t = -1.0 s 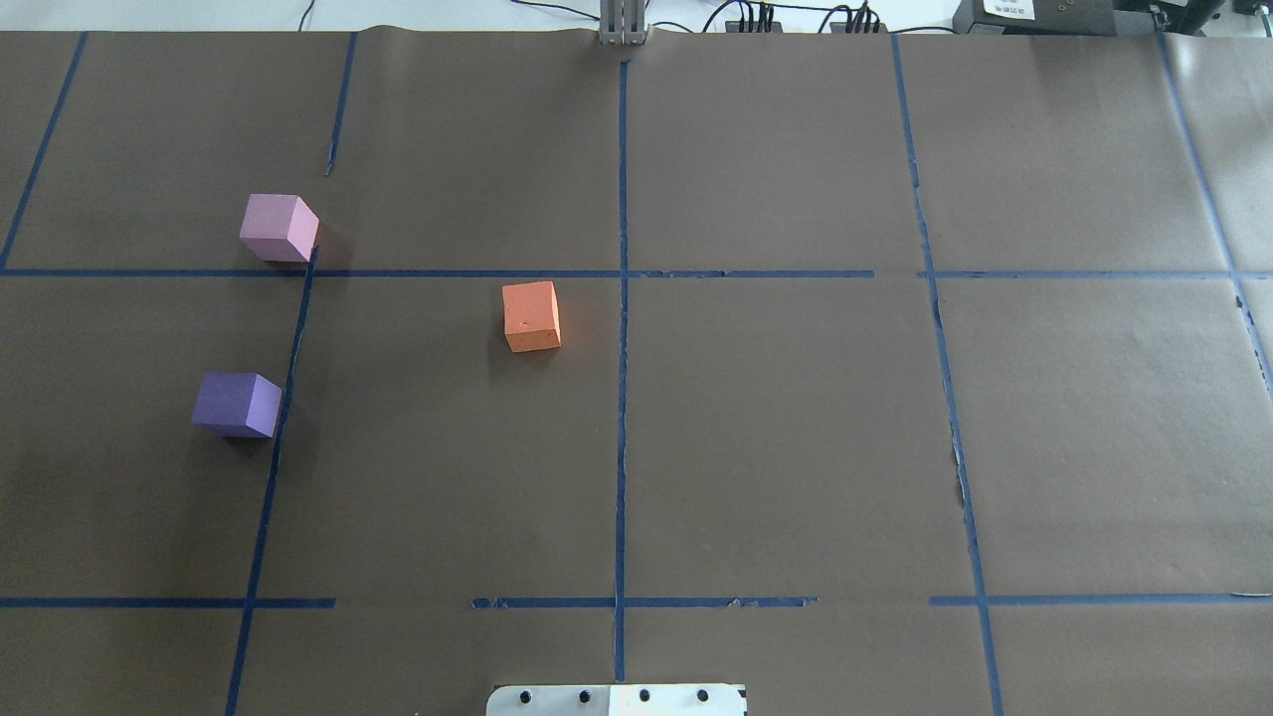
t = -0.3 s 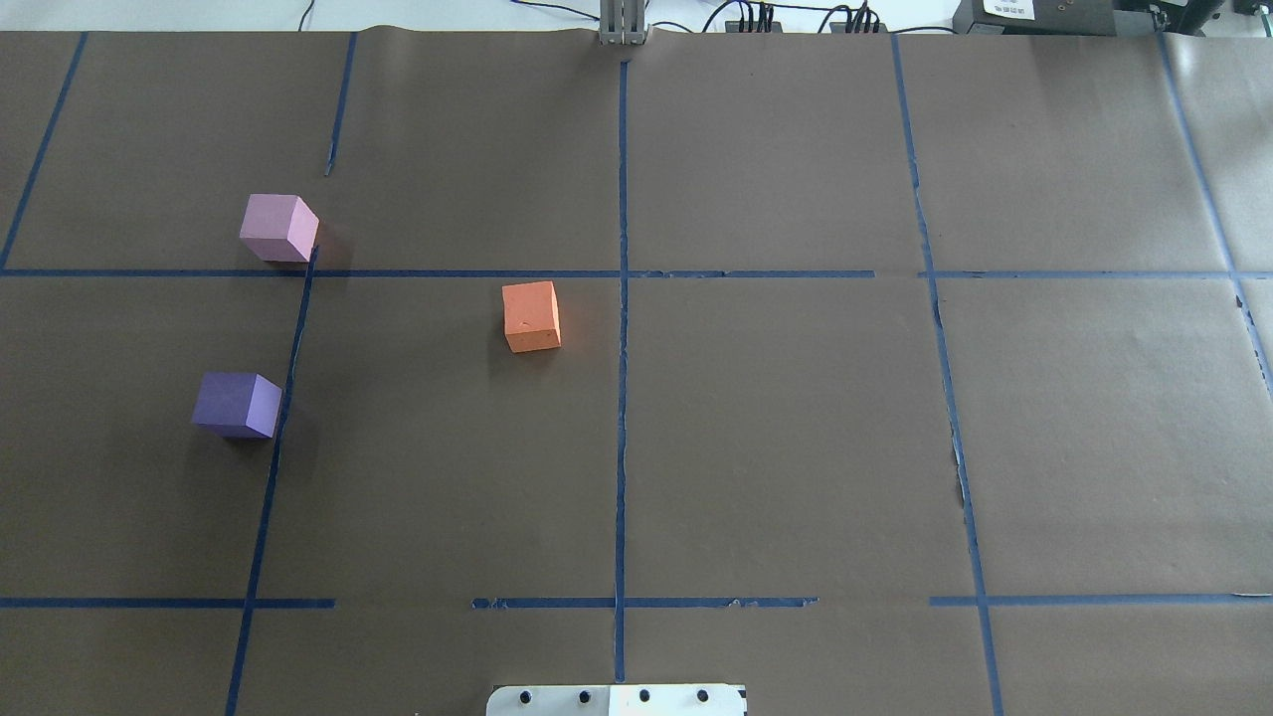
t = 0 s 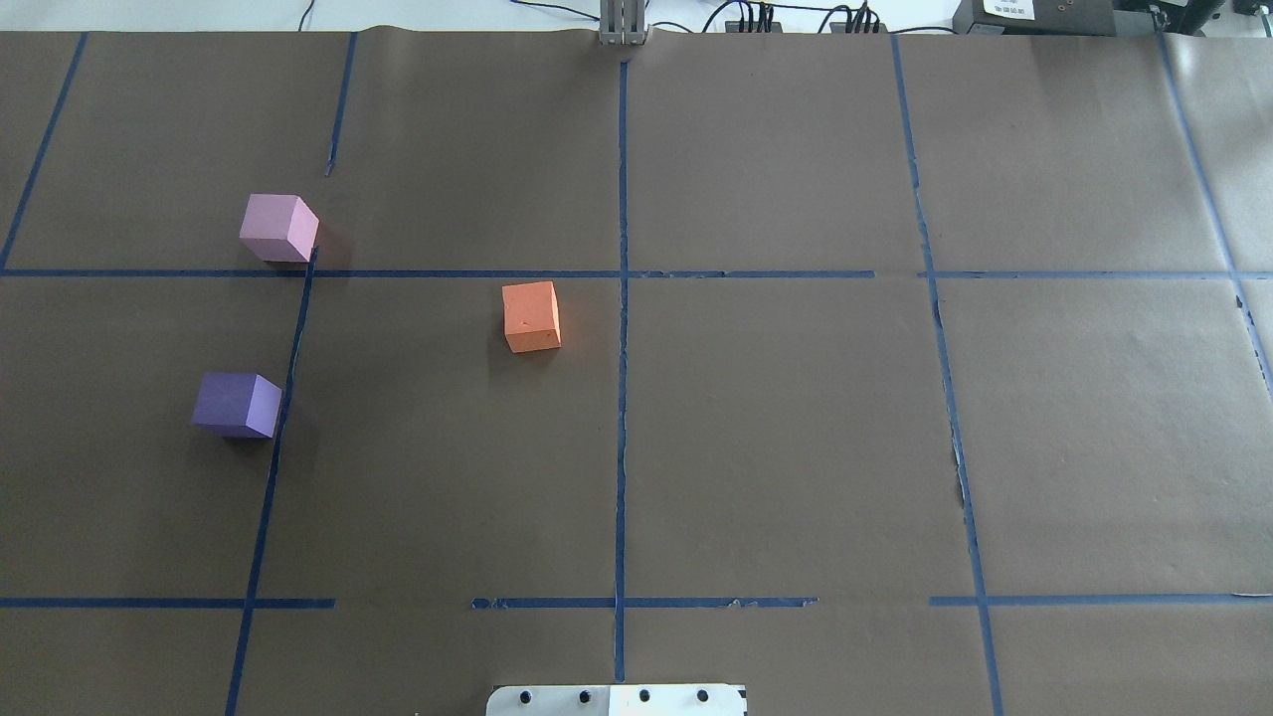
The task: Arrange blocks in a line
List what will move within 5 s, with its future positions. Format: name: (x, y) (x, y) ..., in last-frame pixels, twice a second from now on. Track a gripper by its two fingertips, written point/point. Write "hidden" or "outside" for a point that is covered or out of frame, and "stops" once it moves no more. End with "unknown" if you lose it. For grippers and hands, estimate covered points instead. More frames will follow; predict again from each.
orange block: (531, 316) (531, 316) (531, 316) (531, 316) (531, 316) (526, 315) (491, 309) (339, 299) (249, 298) (251, 304) (256, 308)
robot's left gripper: outside (140, 176)/(214, 179) (386, 247)/(462, 233) (477, 286)/(549, 270) (491, 316)/(562, 302) (496, 325)/(560, 314) (473, 314)/(516, 308) (293, 285)/(339, 287) (237, 300)/(279, 305) (234, 307)/(287, 313) (196, 268)/(269, 272)

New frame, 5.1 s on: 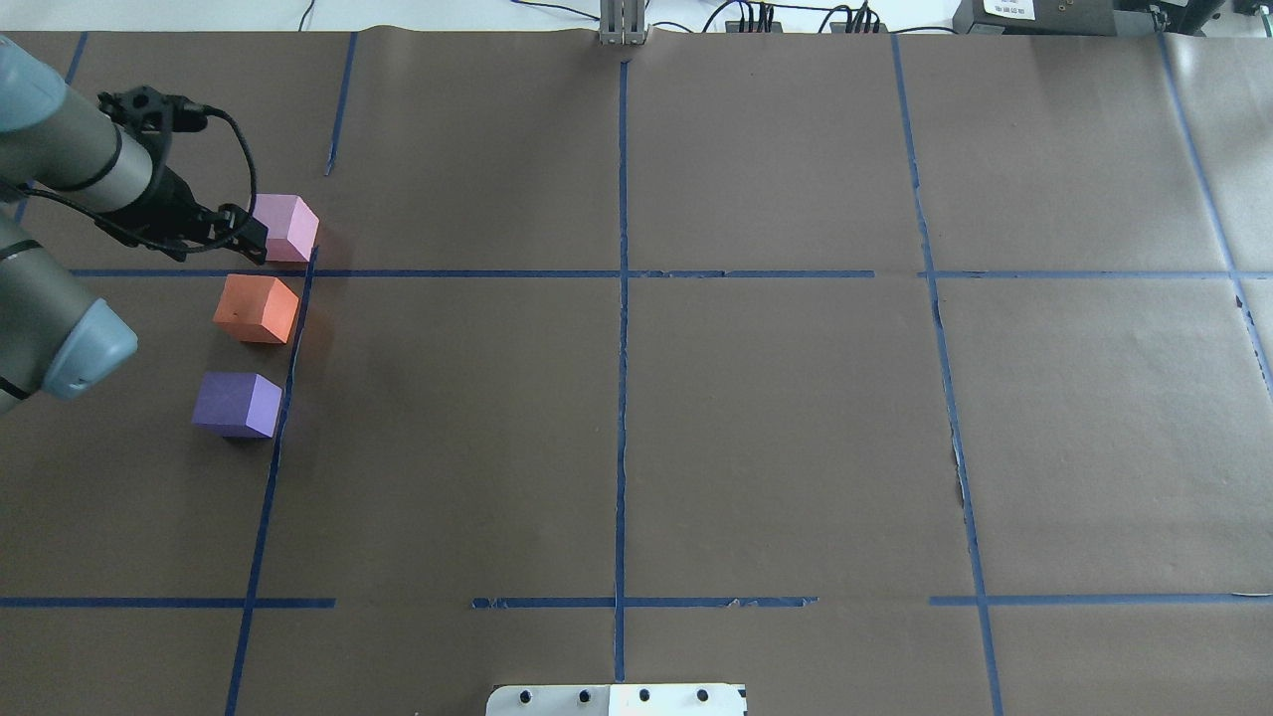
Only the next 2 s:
robot's left gripper: (183, 254)/(256, 259) outside/(26, 164) outside outside outside

